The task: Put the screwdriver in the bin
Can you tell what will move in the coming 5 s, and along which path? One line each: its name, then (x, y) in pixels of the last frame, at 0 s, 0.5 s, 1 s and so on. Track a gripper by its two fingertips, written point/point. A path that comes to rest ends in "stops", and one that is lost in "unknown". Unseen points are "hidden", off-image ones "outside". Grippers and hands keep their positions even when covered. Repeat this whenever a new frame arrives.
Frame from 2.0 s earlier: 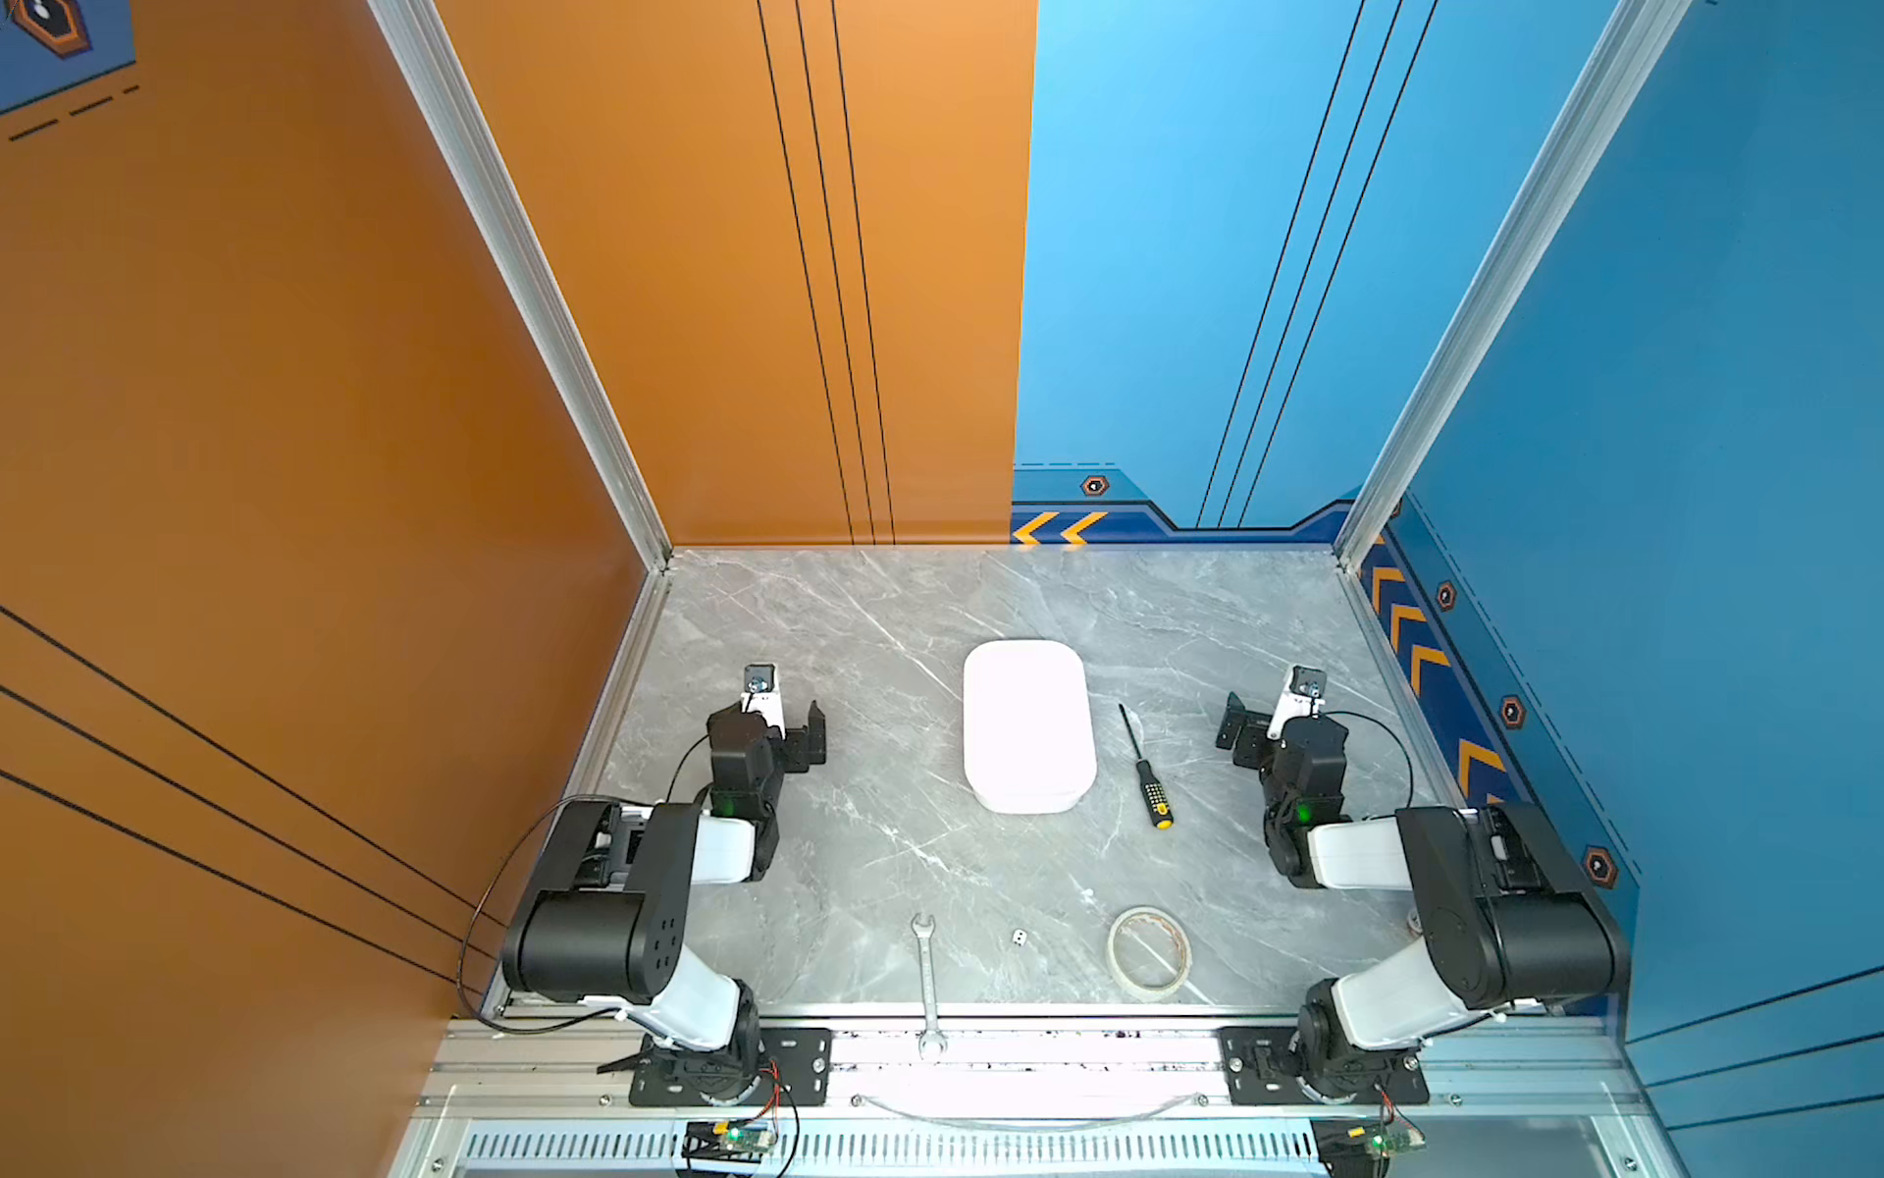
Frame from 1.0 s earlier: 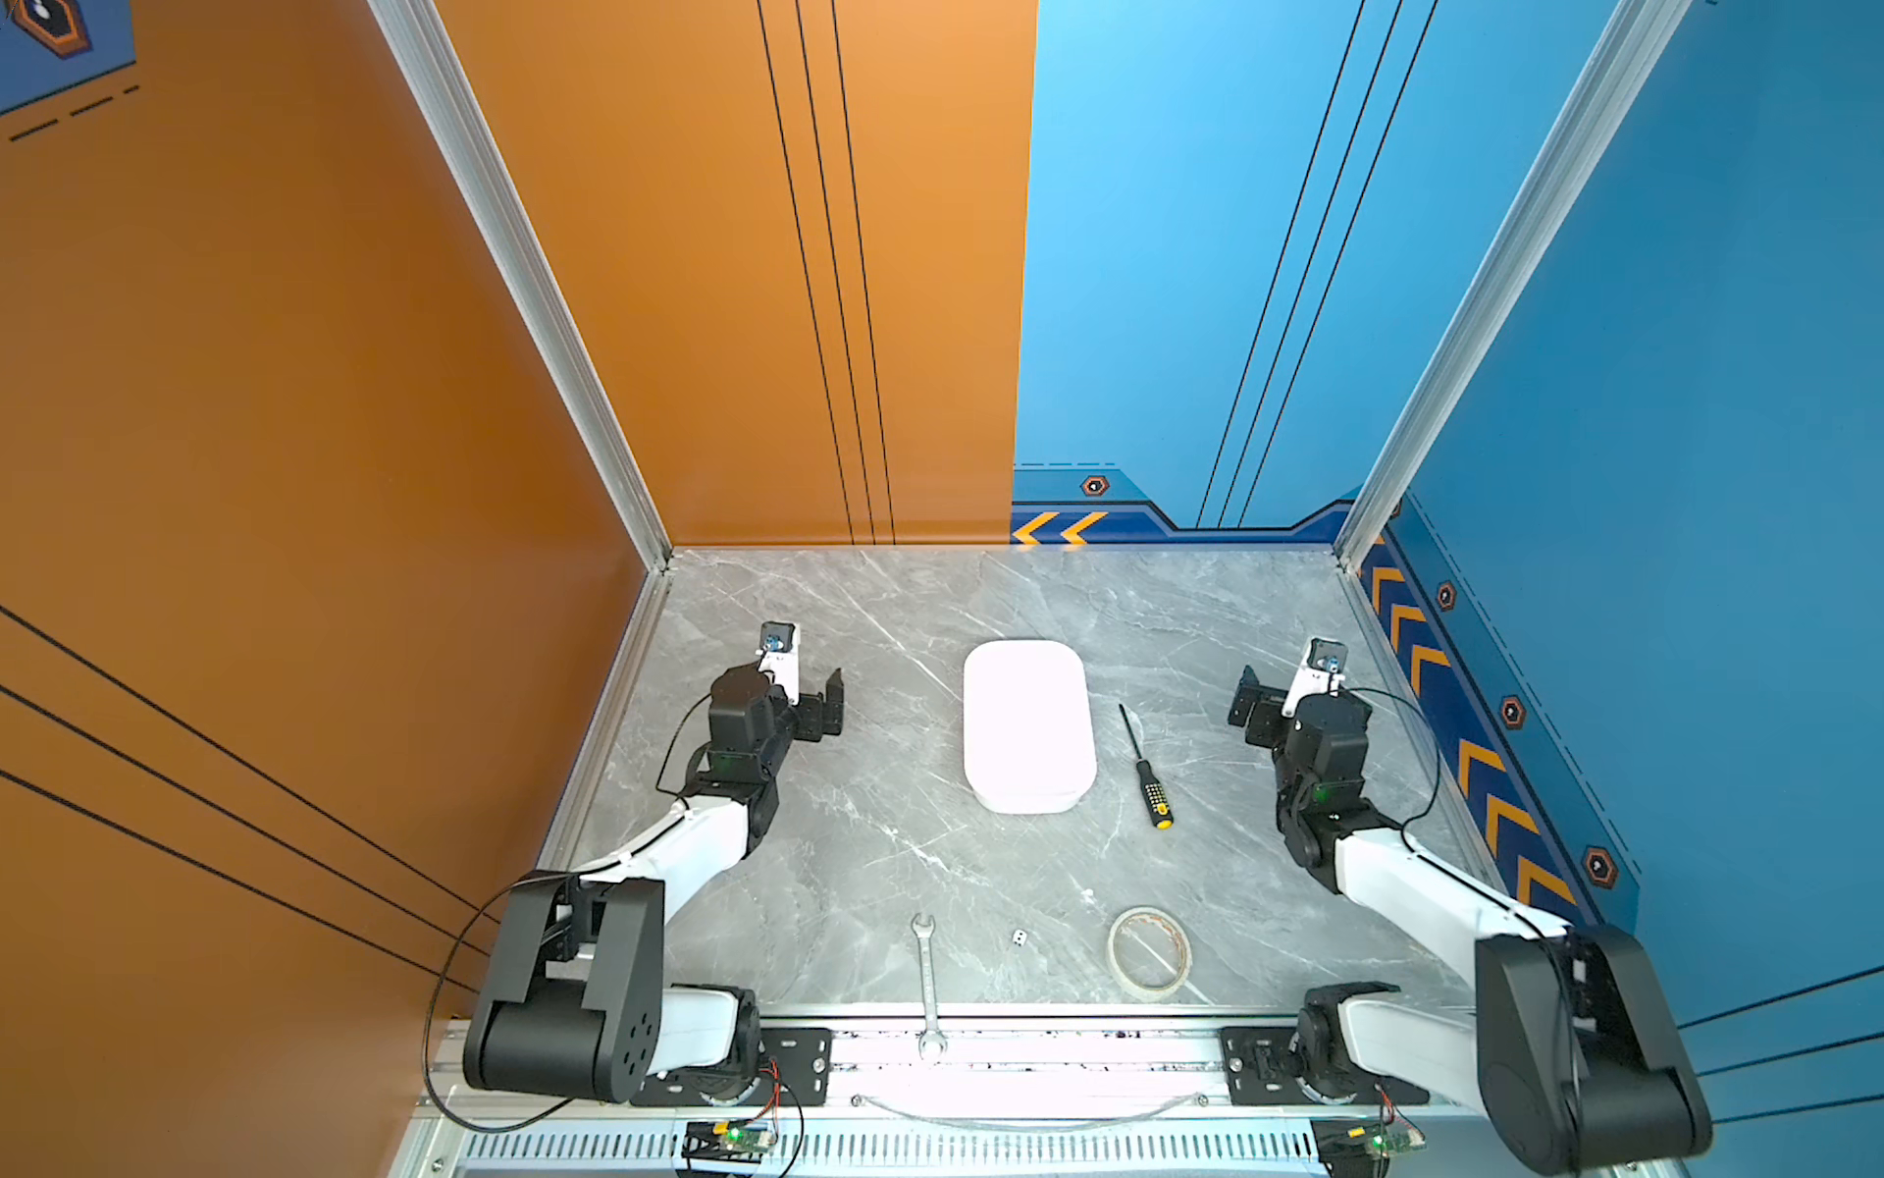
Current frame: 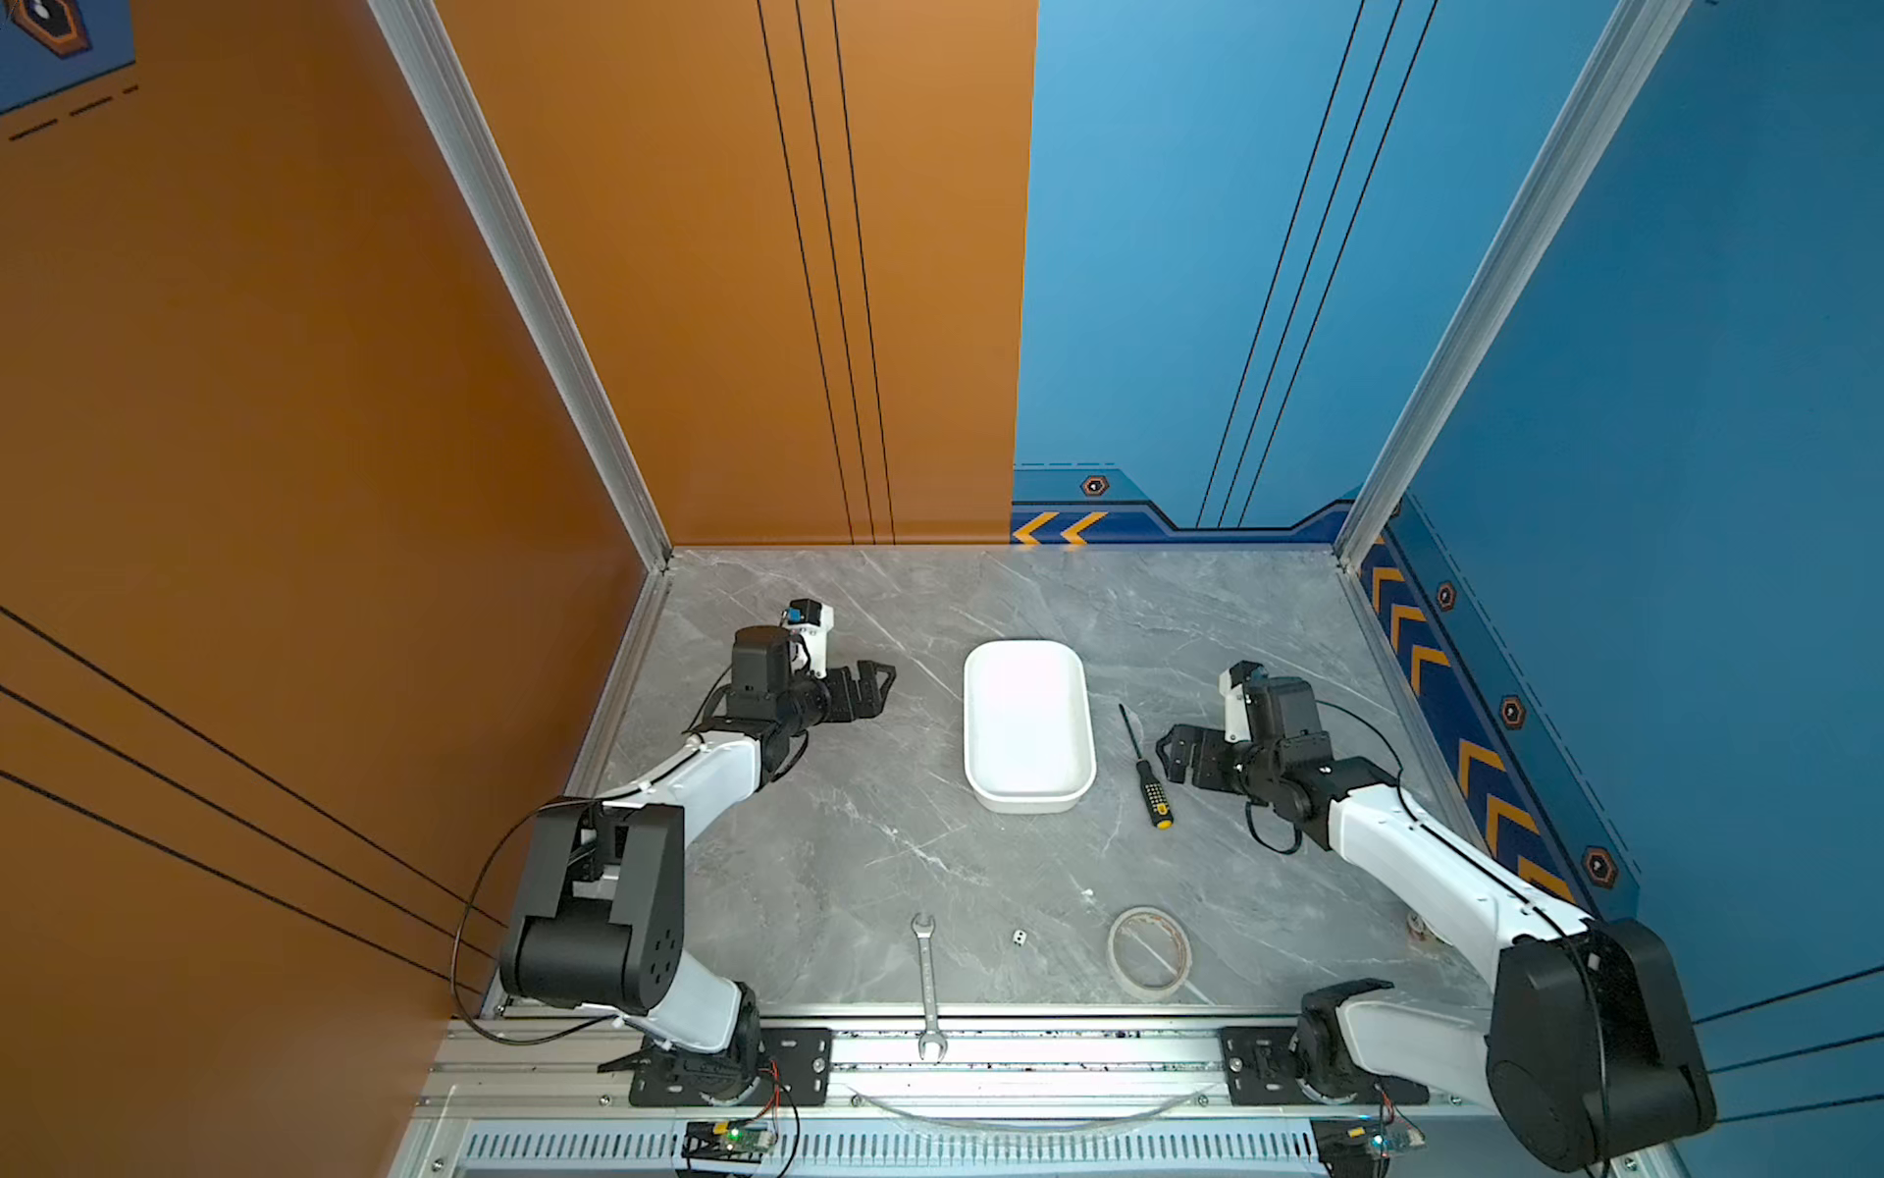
black and yellow screwdriver: (1145, 769) (1145, 769) (1145, 769) (1145, 769) (1145, 769) (1145, 766) (1148, 733) (1080, 701) (1033, 721) stops
robot's left gripper: (840, 675)/(894, 672) (852, 687)/(903, 683) (856, 700)/(908, 696) (860, 707)/(911, 704) (862, 707)/(914, 706) (864, 710)/(916, 710) (868, 711)/(920, 711) (880, 703)/(930, 704) (897, 697)/(944, 701) stops
robot's right gripper: (1162, 748)/(1227, 758) (1131, 768)/(1190, 771) (1132, 786)/(1178, 786) (1133, 794)/(1166, 793) (1136, 799)/(1160, 797) (1142, 797)/(1156, 796) (1144, 765)/(1158, 764) (1079, 729)/(1093, 728) (1028, 758)/(1042, 757) stops

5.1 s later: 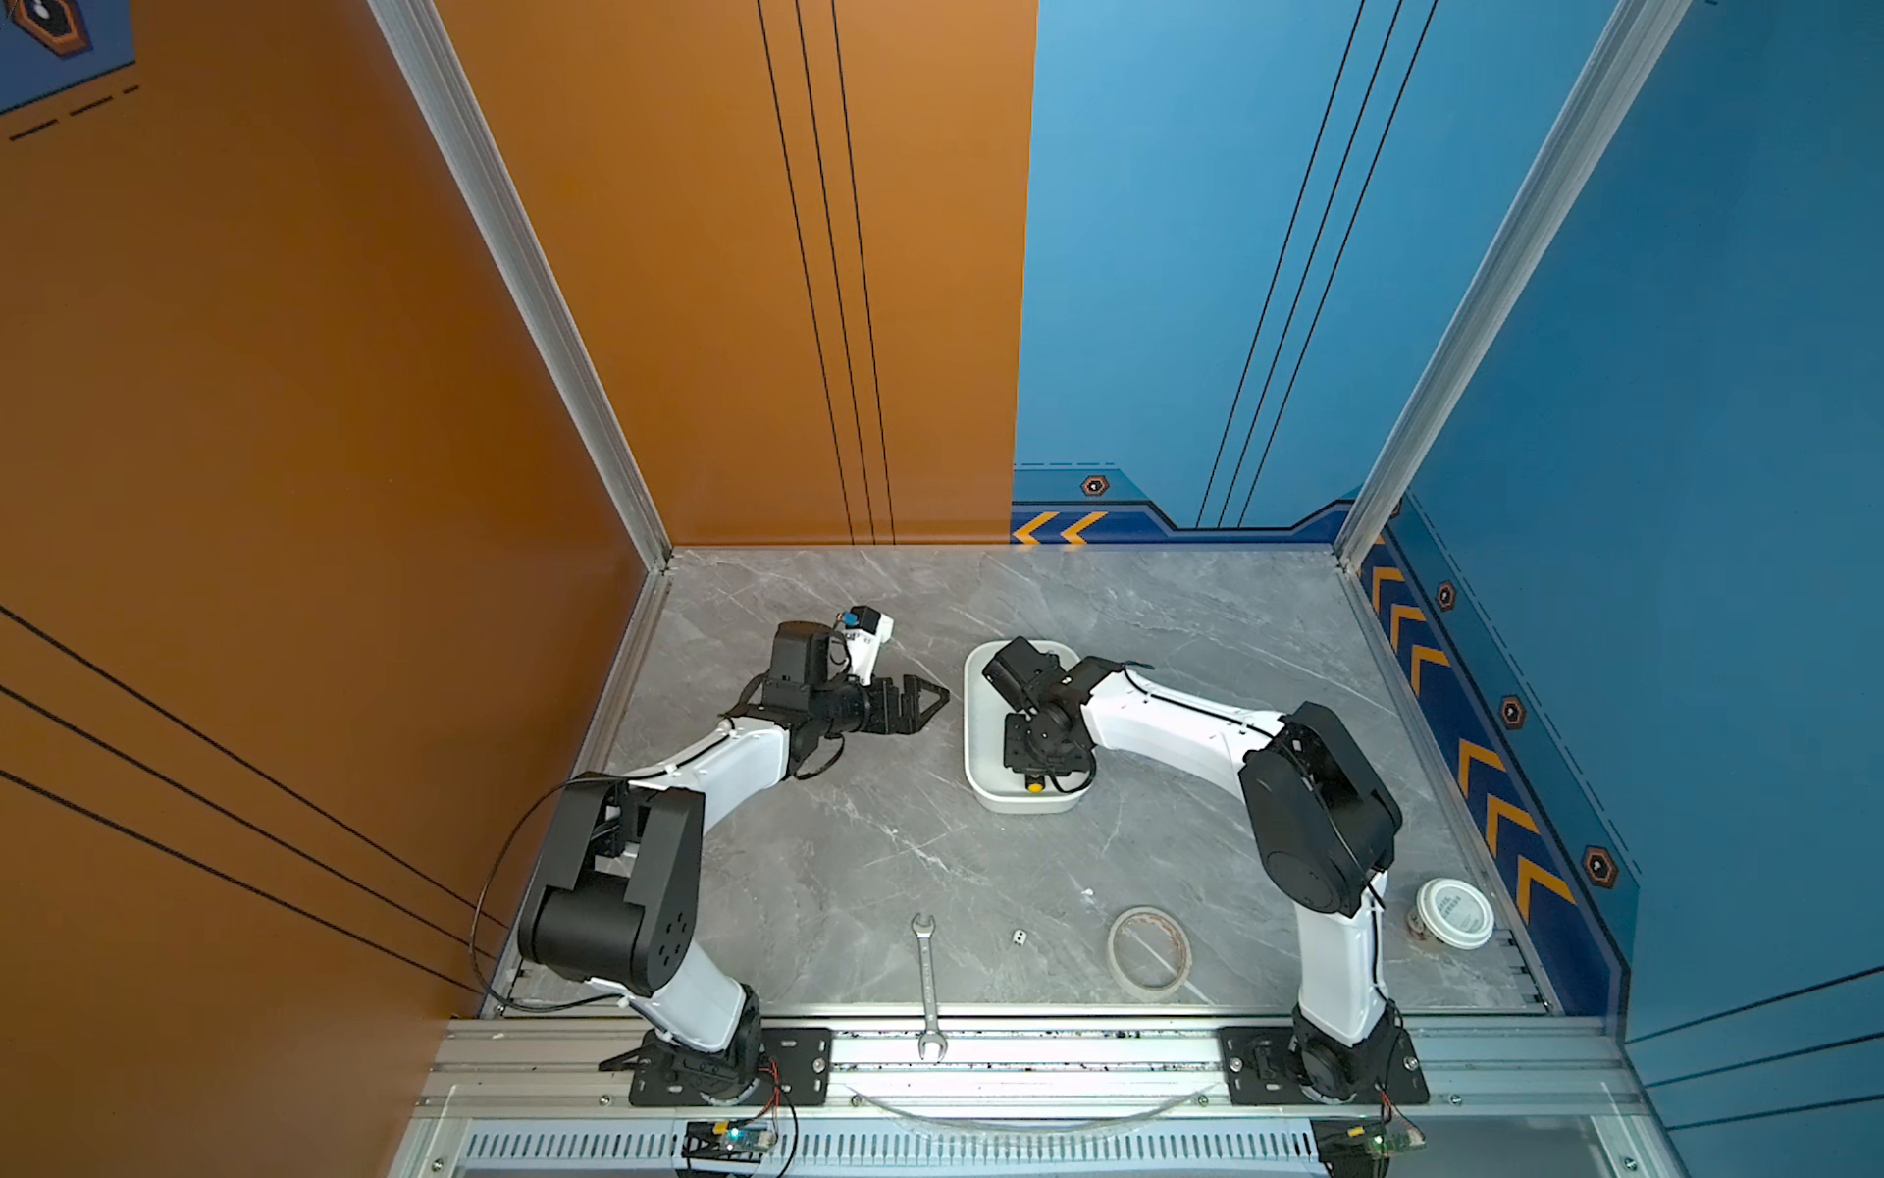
robot's left gripper: (902, 693)/(948, 696) (902, 693)/(948, 696) (902, 693)/(948, 696) (897, 696)/(944, 698) (862, 683)/(917, 687) (836, 684)/(895, 694) (798, 675)/(864, 688) (780, 688)/(847, 701) (773, 703)/(840, 714) (763, 703)/(830, 710) (748, 704)/(816, 705)
robot's right gripper: (1026, 761)/(1040, 762) (1024, 767)/(1038, 768) (1014, 765)/(1044, 767) (1014, 737)/(1052, 739) (1151, 697)/(1198, 701) (1228, 717)/(1280, 721) (1235, 712)/(1298, 719) (1229, 701)/(1293, 709) (1228, 694)/(1292, 701) (1222, 717)/(1287, 722) (1221, 697)/(1292, 704)

